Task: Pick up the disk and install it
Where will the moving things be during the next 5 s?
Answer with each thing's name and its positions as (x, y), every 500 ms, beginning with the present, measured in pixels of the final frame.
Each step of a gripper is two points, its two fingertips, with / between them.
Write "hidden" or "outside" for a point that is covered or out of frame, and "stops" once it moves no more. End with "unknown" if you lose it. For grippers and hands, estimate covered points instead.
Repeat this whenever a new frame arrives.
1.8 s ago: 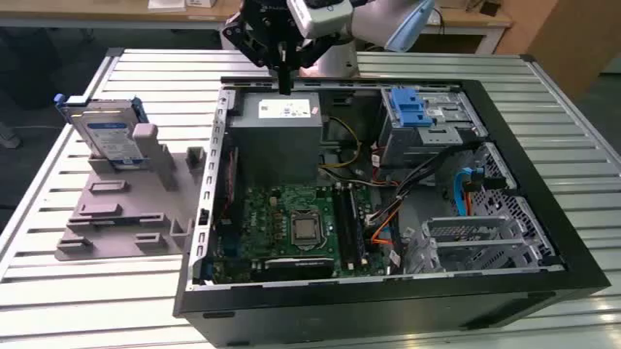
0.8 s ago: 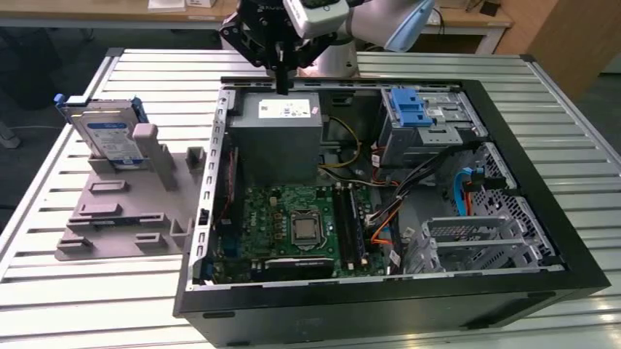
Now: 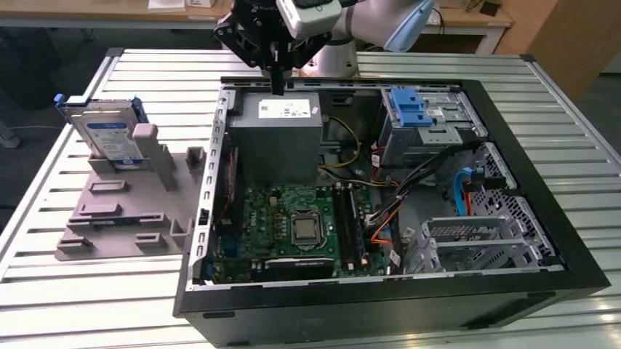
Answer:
gripper: (281, 93)/(280, 93) (278, 93)/(277, 93) (277, 93)/(277, 93) (275, 93)/(275, 93) (274, 93)/(273, 93) (271, 93)/(271, 93) (267, 93)/(267, 93) (263, 93)/(262, 93) (259, 93)/(259, 93) (256, 94)/(256, 94) (253, 94)/(253, 94)

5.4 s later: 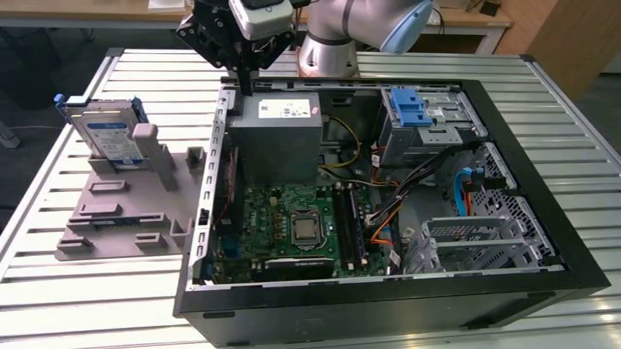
gripper: (250, 93)/(250, 93) (245, 93)/(244, 93) (238, 93)/(238, 93) (234, 94)/(233, 94) (230, 94)/(229, 94) (225, 95)/(225, 95) (220, 95)/(220, 95) (215, 95)/(214, 95) (209, 95)/(208, 95) (203, 95)/(202, 95) (196, 94)/(195, 94)

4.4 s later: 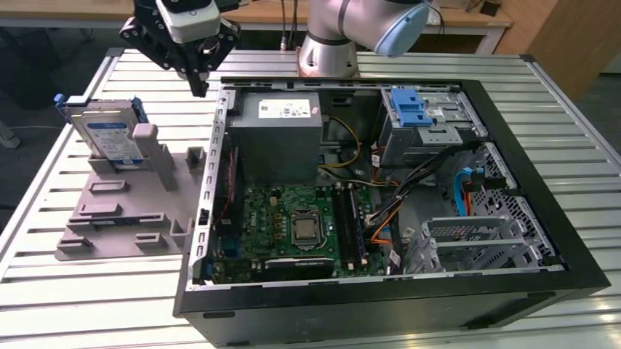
gripper: (204, 95)/(203, 95) (197, 94)/(196, 94) (190, 93)/(190, 93) (185, 92)/(185, 92) (180, 92)/(180, 92) (180, 92)/(179, 92) (177, 91)/(177, 91) (175, 91)/(174, 91) (173, 91)/(173, 91) stops

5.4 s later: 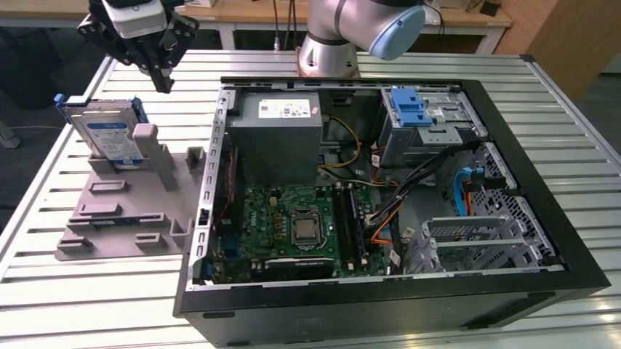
gripper: (168, 91)/(168, 91) (167, 91)/(167, 91) (166, 91)/(165, 91) (164, 91)/(163, 91) (162, 91)/(162, 91) (160, 91)/(160, 91) (158, 91)/(158, 91) (156, 91)/(156, 91) stops

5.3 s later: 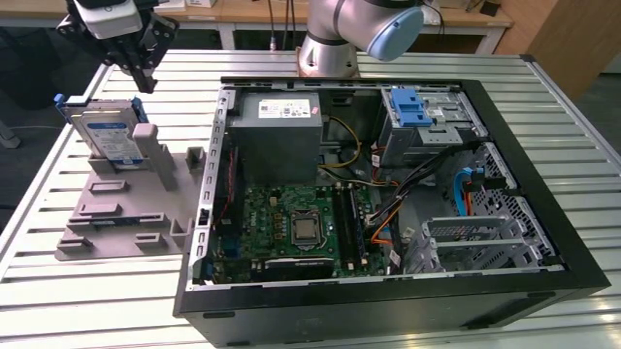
gripper: (151, 91)/(151, 91) (150, 91)/(150, 91) (149, 91)/(149, 91) (149, 91)/(148, 91) (147, 91)/(147, 91) (144, 91)/(144, 91) (140, 91)/(140, 91) (135, 90)/(135, 90) (129, 90)/(129, 90) (124, 90)/(124, 90) (119, 90)/(119, 89)

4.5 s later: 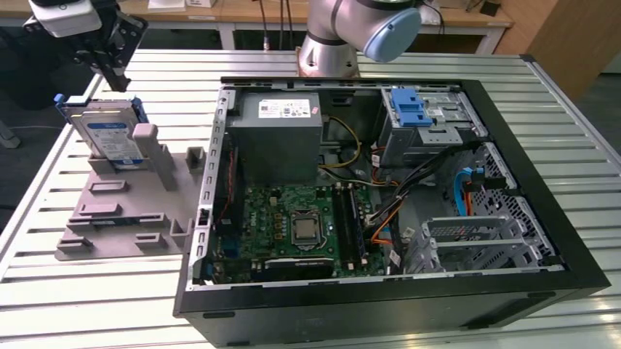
gripper: (124, 90)/(124, 90) (119, 90)/(119, 89) (115, 89)/(115, 89) (112, 90)/(112, 89) (107, 90)/(107, 90) (101, 90)/(101, 90) (96, 90)/(96, 90) (90, 90)/(90, 90) (85, 91)/(84, 91) (79, 91)/(79, 91) (74, 91)/(74, 91)

